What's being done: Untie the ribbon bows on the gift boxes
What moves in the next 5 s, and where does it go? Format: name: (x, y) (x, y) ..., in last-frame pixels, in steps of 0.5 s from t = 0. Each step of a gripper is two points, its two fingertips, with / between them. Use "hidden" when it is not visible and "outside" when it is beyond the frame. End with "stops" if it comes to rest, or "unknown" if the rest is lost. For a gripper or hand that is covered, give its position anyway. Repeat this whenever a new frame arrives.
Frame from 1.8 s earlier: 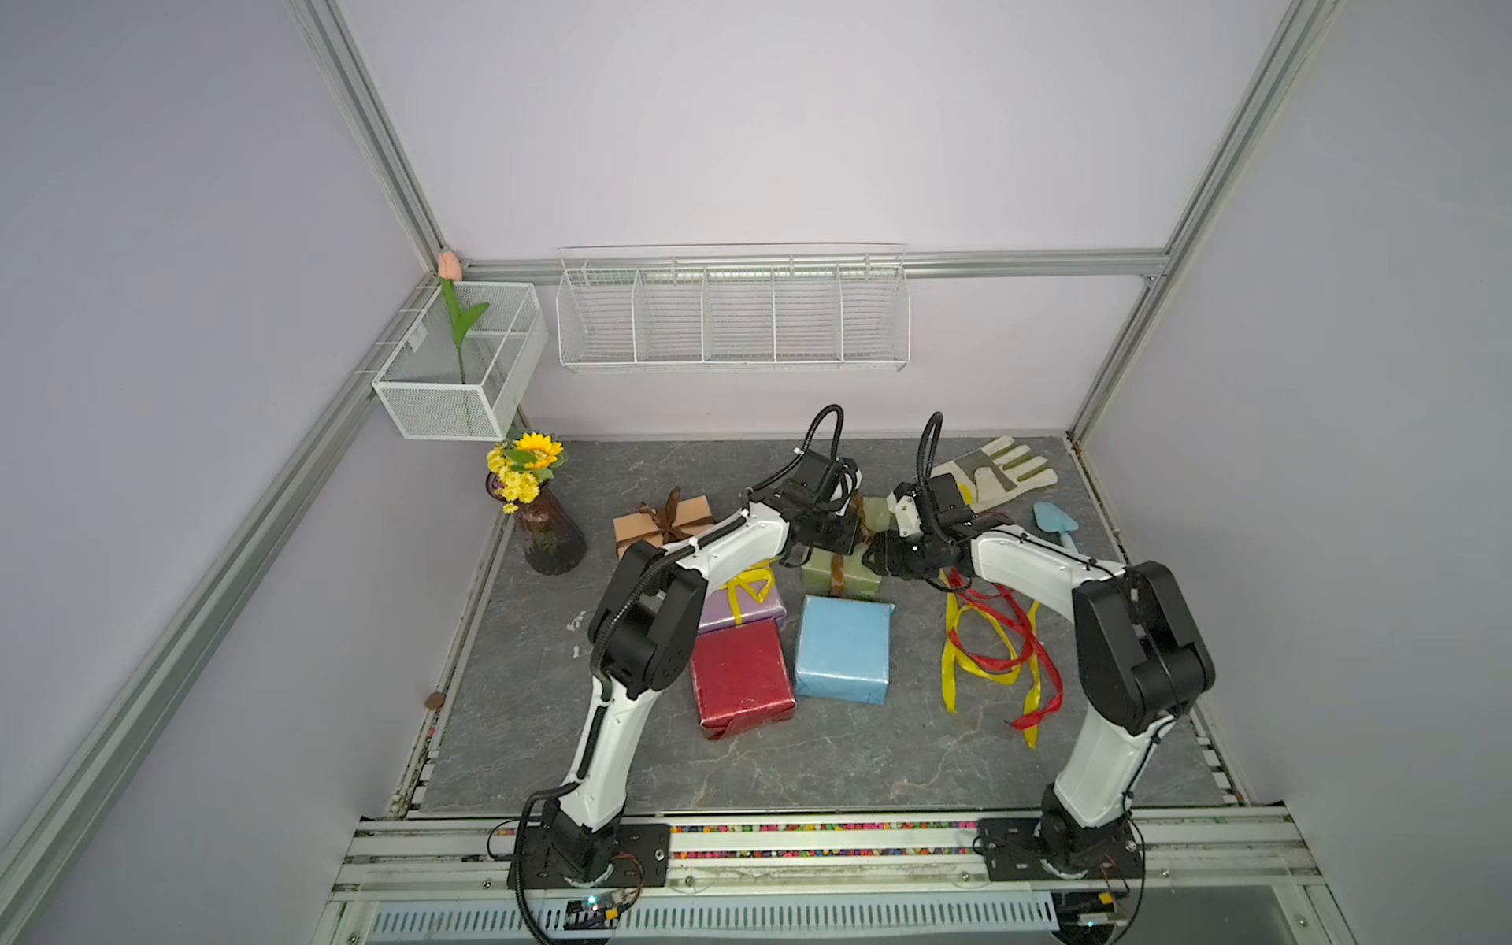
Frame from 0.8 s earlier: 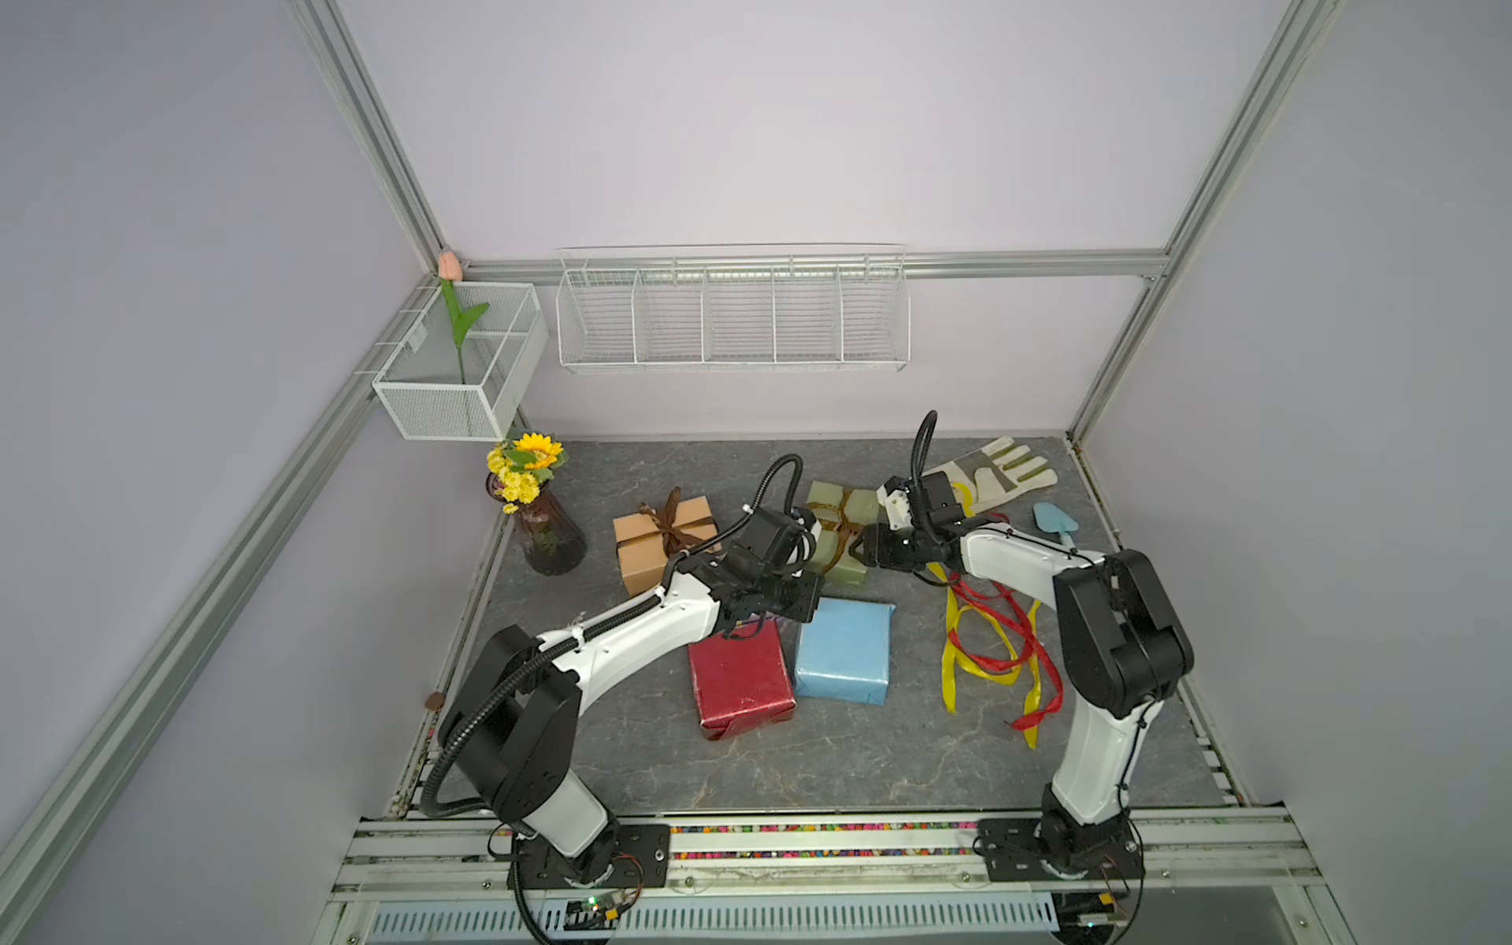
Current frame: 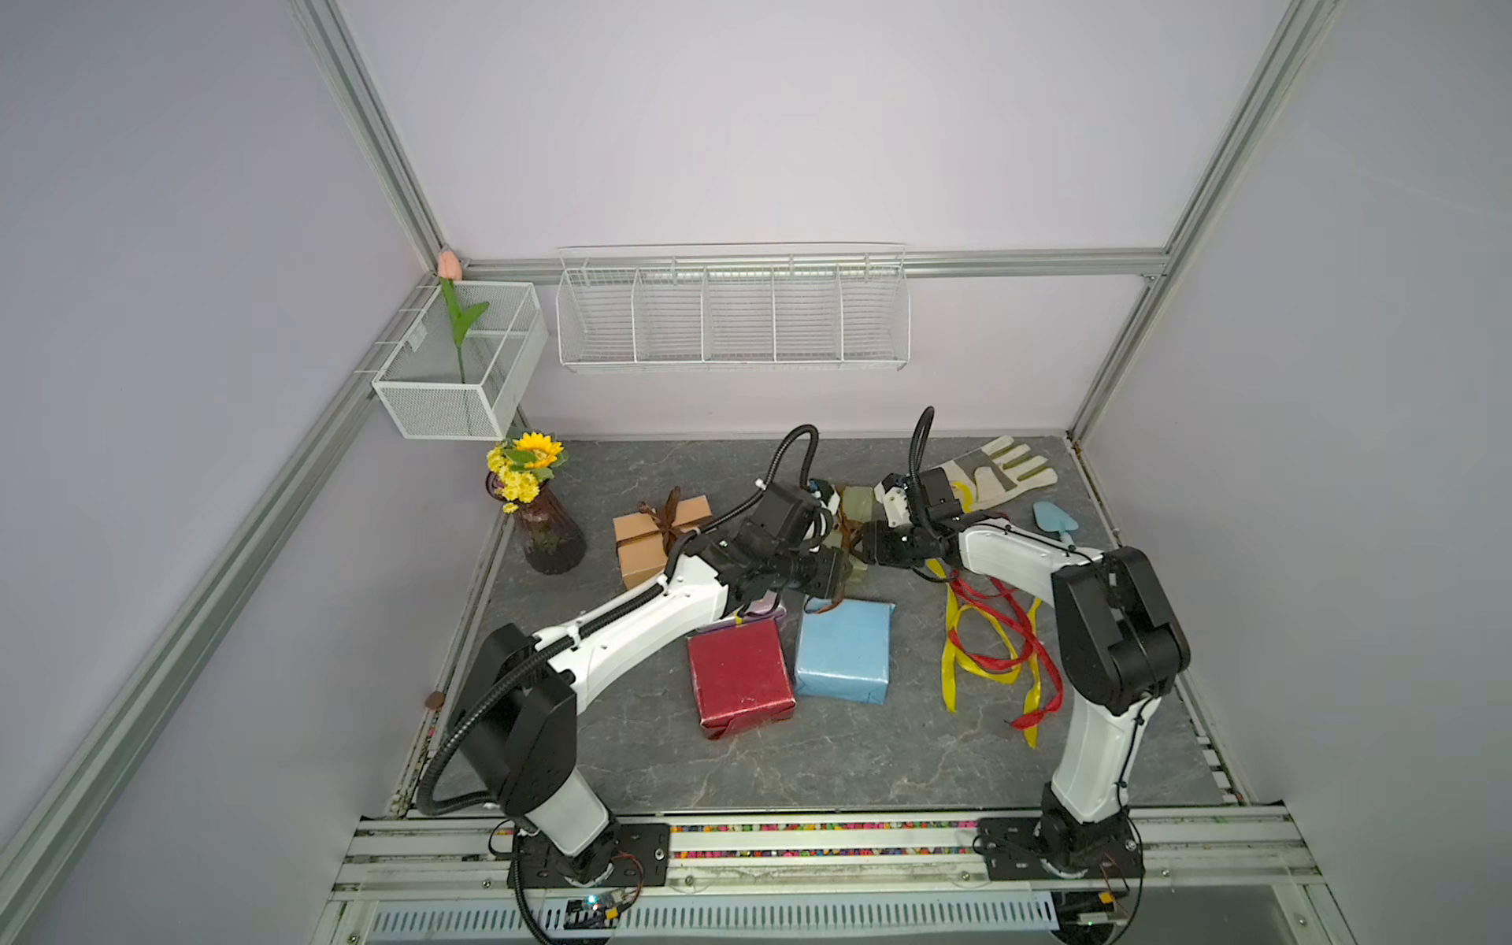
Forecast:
brown ribbon: (841, 546) (843, 553) (844, 554) (845, 555) (848, 554) (857, 551) (863, 557) stops
robot's left gripper: (821, 563)/(850, 572) (829, 552)/(856, 559) (811, 545)/(837, 551) (810, 552)/(836, 558) (811, 553)/(836, 560) (808, 550)/(833, 555) (810, 550)/(835, 555) (811, 534)/(837, 539) (782, 540)/(813, 546) (764, 556)/(795, 563) (769, 557)/(800, 565)
robot's right gripper: (851, 549)/(873, 553) (872, 554)/(893, 555) (861, 539)/(874, 539) (851, 534)/(861, 534) (859, 533)/(861, 533) (881, 526)/(883, 525) (897, 563)/(900, 562) (895, 554)/(926, 546) (838, 533)/(861, 527) (832, 521)/(843, 516) (853, 507)/(855, 507)

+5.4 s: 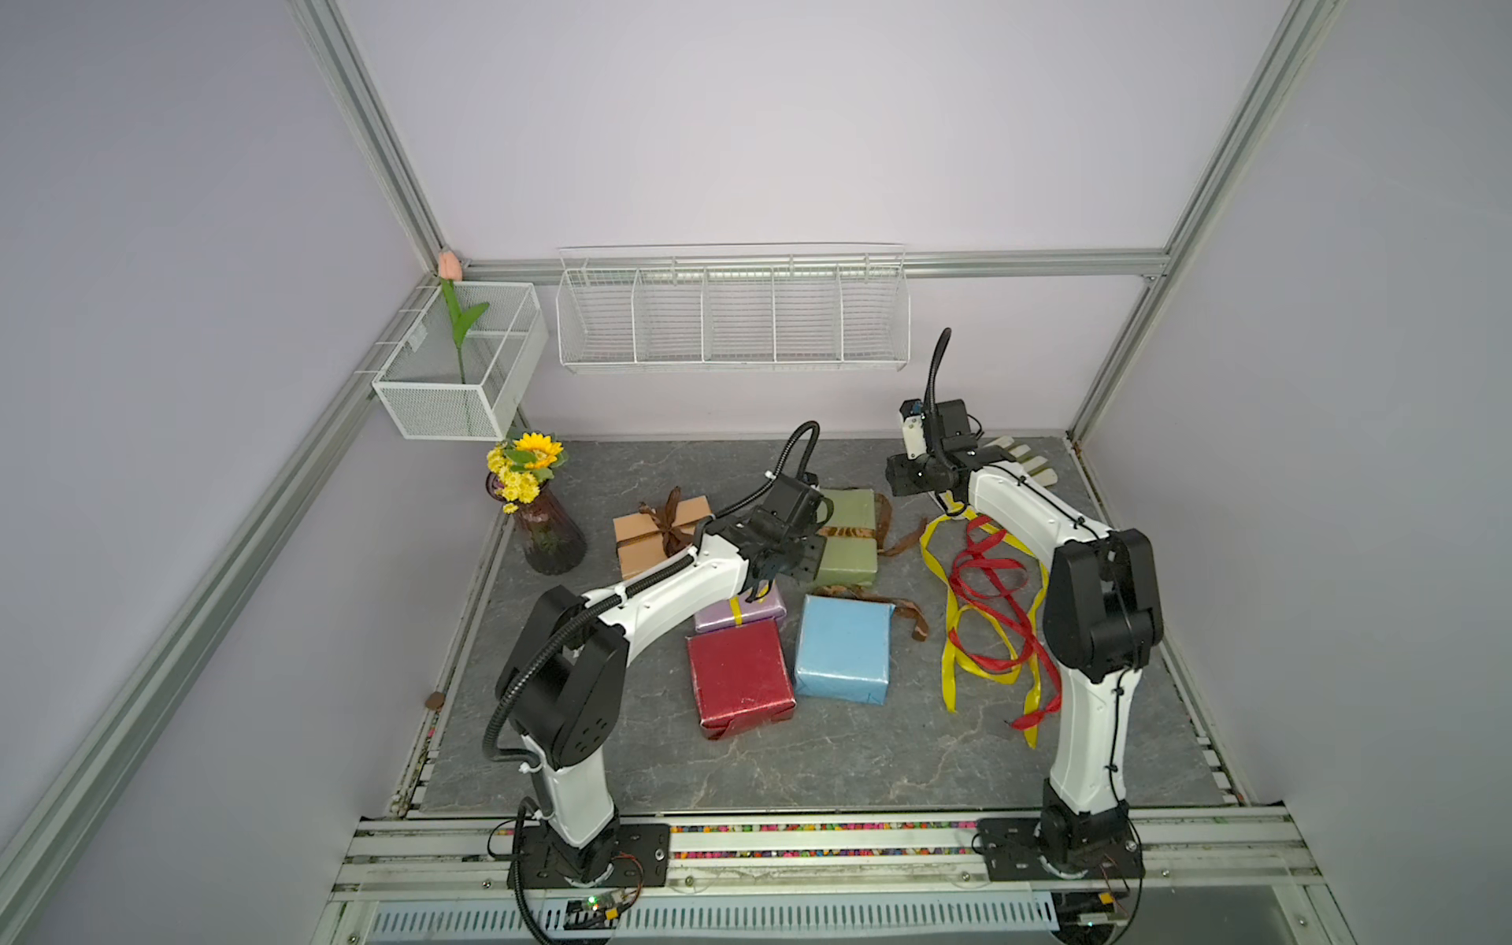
green gift box: (843, 539) (843, 539) (846, 539) (846, 539) (848, 539) (846, 539) (844, 540) (848, 542) (859, 546) (869, 551) (877, 557)
brown ribbon: (869, 558) (869, 562) (869, 565) (869, 565) (869, 565) (869, 565) (873, 561) (878, 551) (881, 520) (887, 498) (897, 489)
robot's right gripper: (887, 475)/(914, 470) (846, 526)/(868, 511) (833, 539)/(850, 522) (835, 539)/(848, 526) (844, 531)/(852, 525) (846, 530)/(848, 528) (843, 524)/(844, 523) (849, 493)/(850, 493) (865, 453)/(867, 452) (903, 392)/(905, 391) (930, 376)/(932, 375)

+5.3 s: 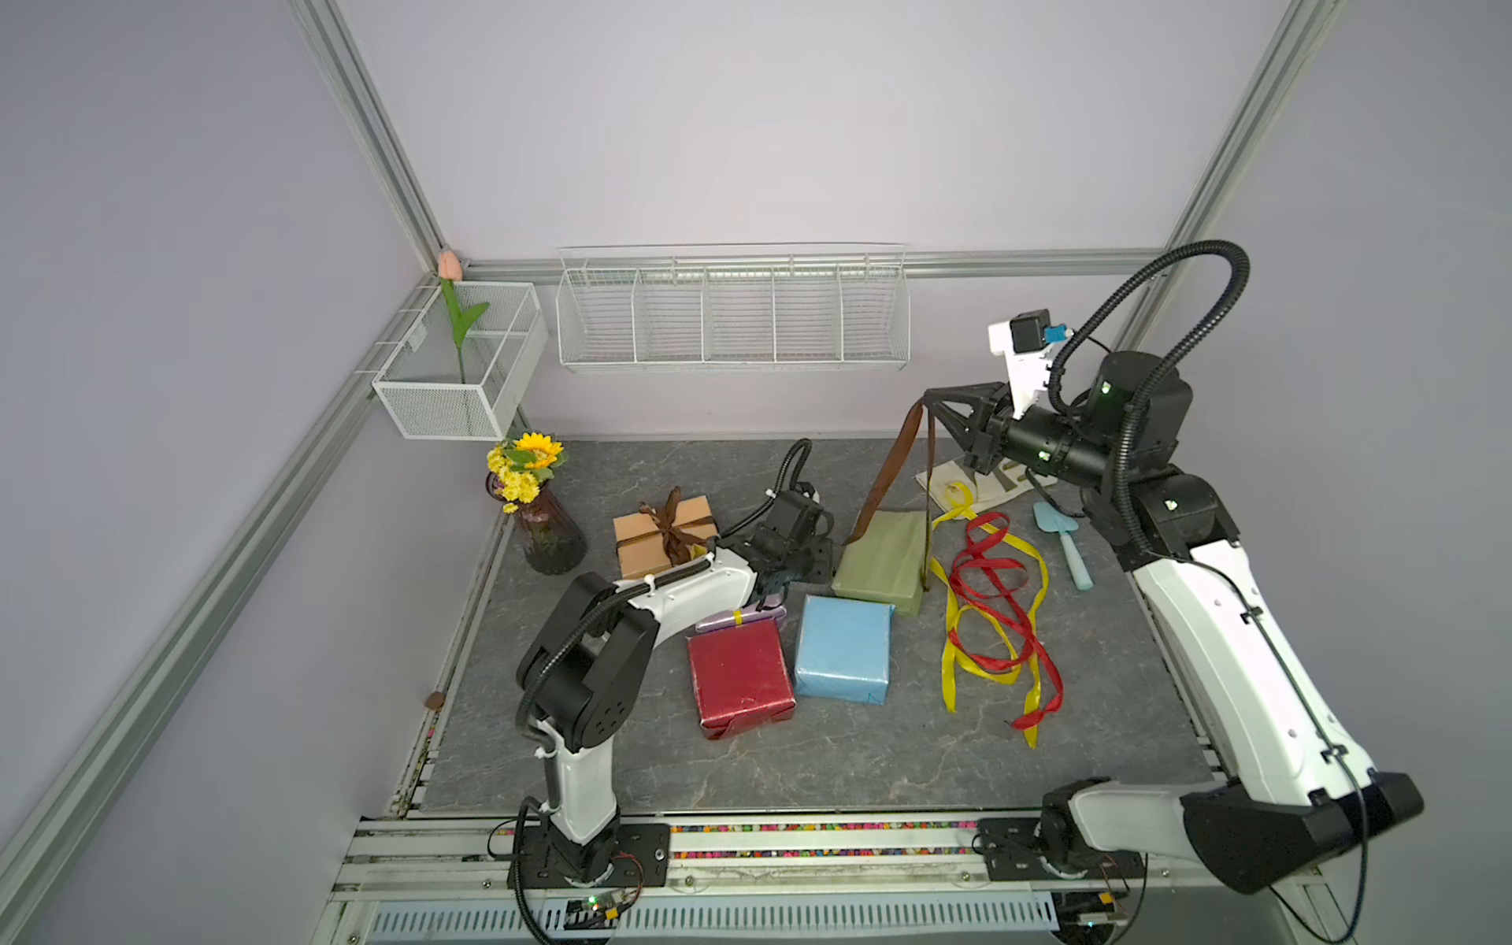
brown ribbon: (903, 484) (908, 489) (912, 491) (922, 489) (931, 500) (924, 539) (918, 579) (915, 604) (916, 608) (921, 580) (929, 532)
robot's left gripper: (809, 555)/(835, 557) (860, 561)/(877, 567) (874, 567)/(883, 570) stops
robot's right gripper: (924, 397)/(925, 396) (927, 398)/(928, 397) (930, 397)/(931, 396) (938, 390)/(940, 389) (971, 364)/(973, 363) (1040, 329)/(1044, 327) (926, 521)/(947, 519) (898, 580)/(916, 581) (887, 590)/(902, 592) (885, 593)/(887, 593) (927, 458)/(928, 458)

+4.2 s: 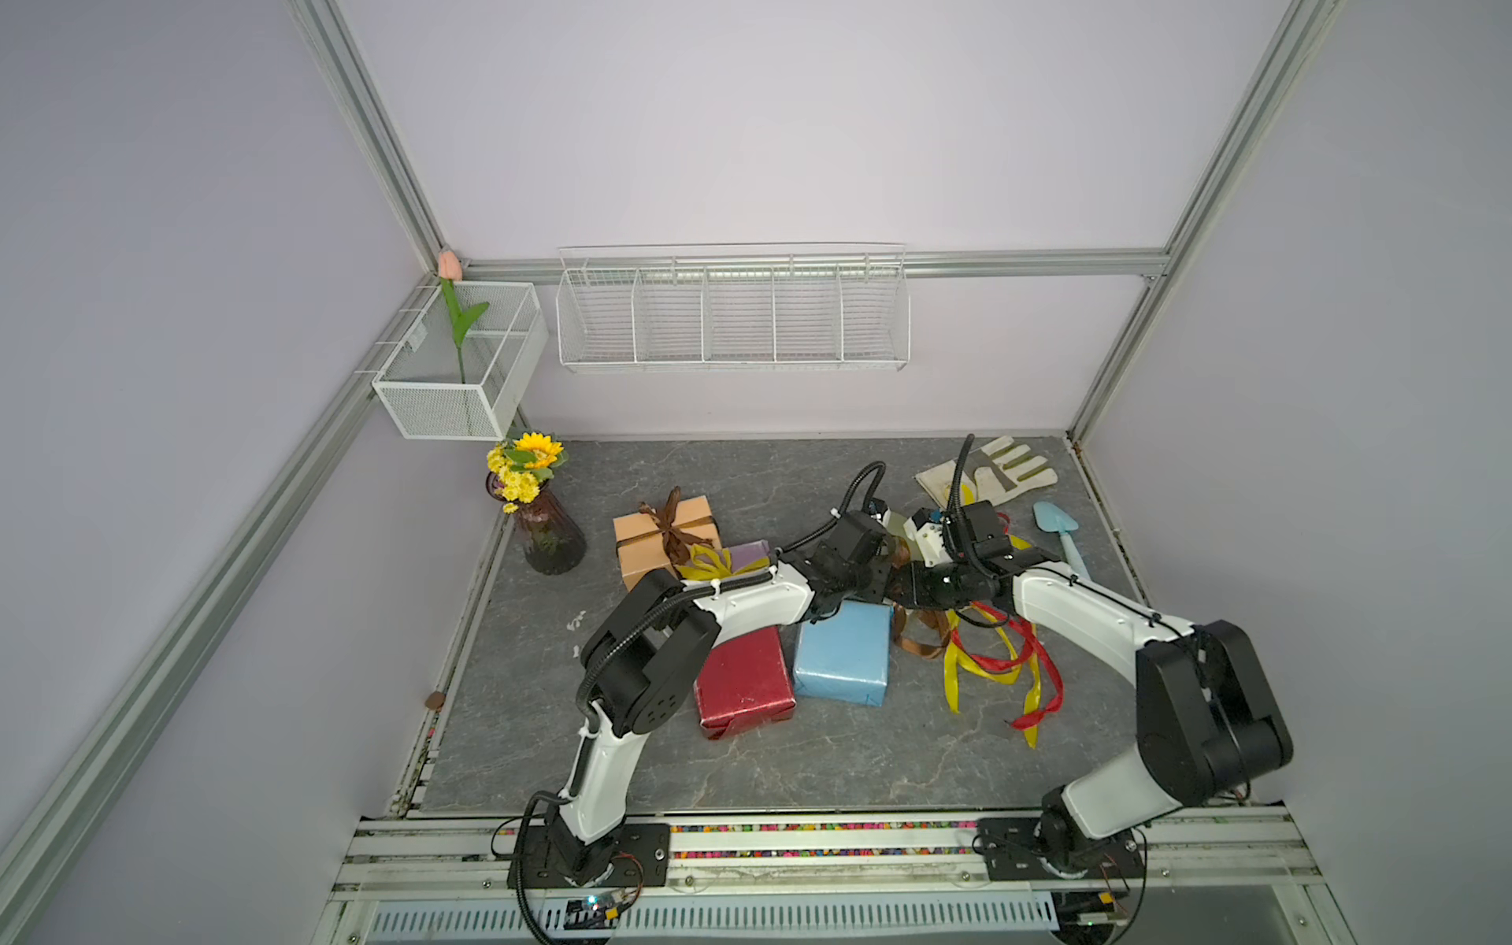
green gift box: (905, 569) (902, 569) (901, 568) (907, 569) (910, 571) (912, 572) (916, 572) (904, 567) (884, 560) (870, 555) (866, 553)
brown ribbon: (917, 610) (924, 561) (933, 508) (945, 468) (966, 440) (1020, 405) (1114, 386) (1164, 422) (1175, 488) (1148, 552) (1065, 615)
robot's left gripper: (874, 565)/(883, 568) (872, 564)/(880, 567) (873, 564)/(881, 567) (875, 563)/(883, 566) (875, 563)/(883, 567) (874, 565)/(883, 568) (875, 564)/(883, 567) (874, 559)/(883, 562) (847, 539)/(855, 540) (827, 540)/(836, 542) (797, 499)/(829, 505)
robot's right gripper: (884, 593)/(898, 594) (894, 580)/(895, 580) (946, 411)/(948, 411) (970, 358)/(972, 358) (1002, 297)/(1004, 296) (1083, 245)/(1085, 244) (1271, 204)/(1275, 202) (1352, 213)/(1358, 212) (1464, 236)/(1471, 235) (1212, 322)/(1216, 321) (1049, 431)/(1051, 431)

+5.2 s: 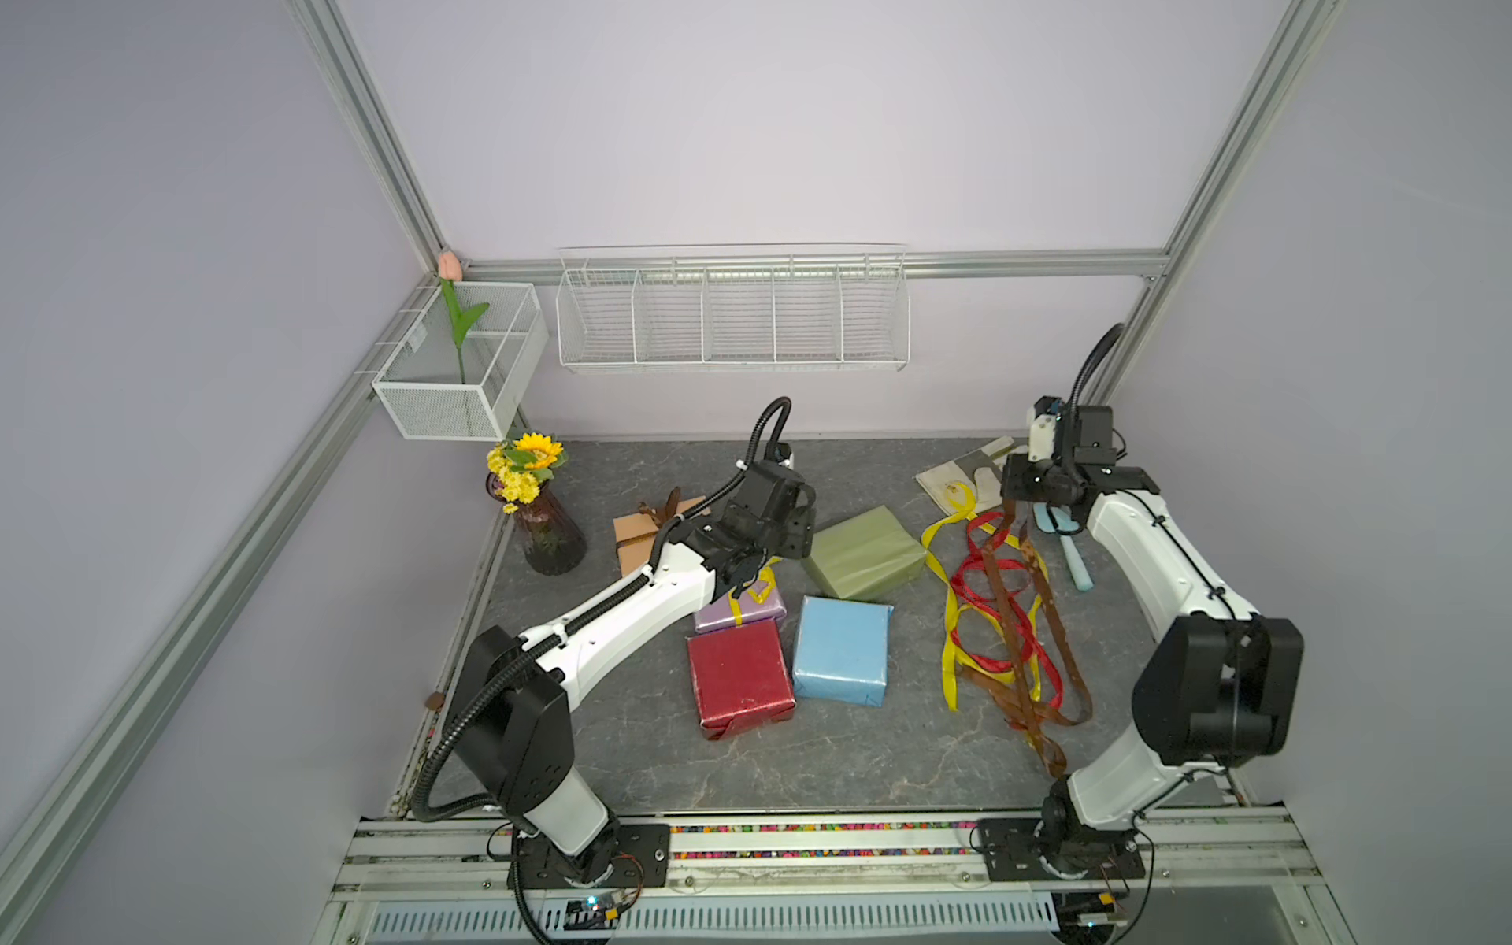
yellow ribbon: (742, 581) (742, 581) (742, 581) (742, 581) (742, 581) (743, 580) (747, 576) (755, 568) (769, 555) (783, 563) (788, 573)
robot's left gripper: (763, 511)/(806, 519) (676, 553)/(719, 549) (673, 596)/(712, 590) (680, 607)/(715, 602) (681, 605)/(716, 600) (682, 603)/(717, 597) (684, 599)/(718, 592) (687, 594)/(721, 587) (689, 592)/(722, 585) (682, 598)/(716, 592) (707, 562)/(740, 566)
robot's right gripper: (1011, 473)/(1014, 473) (961, 514)/(1003, 515) (843, 524)/(868, 523) (772, 548)/(790, 553) (761, 548)/(779, 556) (758, 550)/(767, 554) (769, 550)/(770, 550) (790, 516)/(791, 516) (849, 465)/(851, 465) (858, 492)/(862, 492) (857, 524)/(882, 523)

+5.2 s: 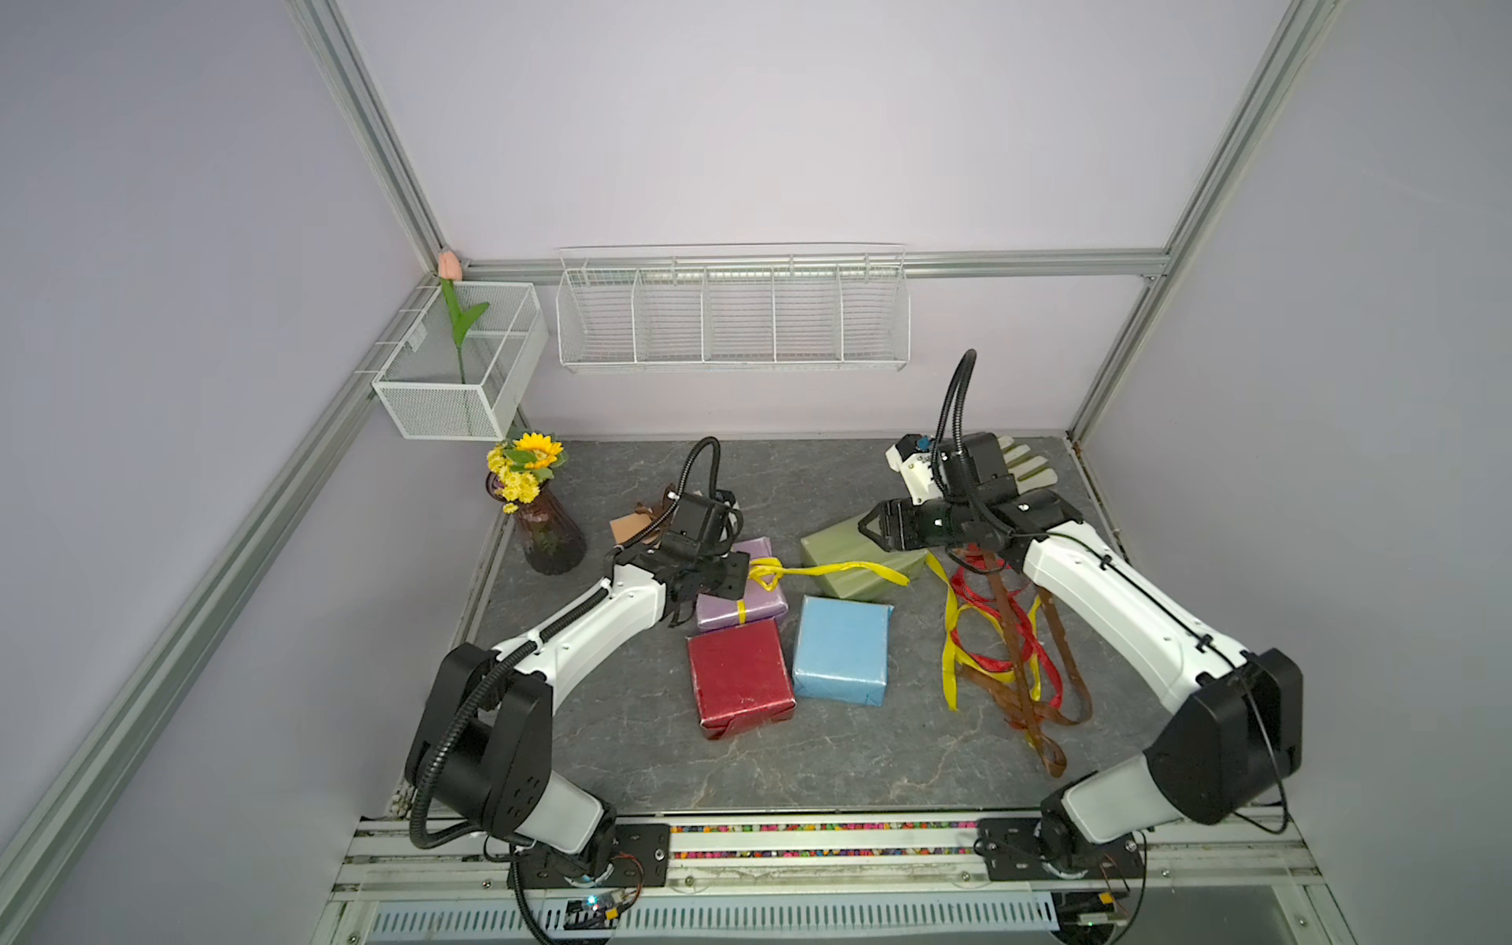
yellow ribbon: (787, 574) (785, 574) (781, 574) (778, 574) (776, 574) (765, 577) (745, 583) stops
robot's left gripper: (716, 566)/(746, 572) (718, 569)/(743, 575) (709, 572)/(733, 576) (705, 576)/(729, 580) (711, 584)/(720, 585) (688, 560)/(689, 560) (595, 565)/(600, 563) (629, 579)/(659, 569) (656, 586)/(684, 578) (674, 592)/(701, 586) (678, 579)/(705, 573)
robot's right gripper: (860, 528)/(888, 524) (851, 558)/(878, 553) (843, 565)/(871, 559) (838, 570)/(865, 563) (836, 573)/(863, 566) (832, 576)/(859, 569) (808, 589)/(834, 580) (741, 593)/(763, 583) (732, 591)/(748, 583) (732, 586)/(734, 585) (746, 598)/(747, 596)

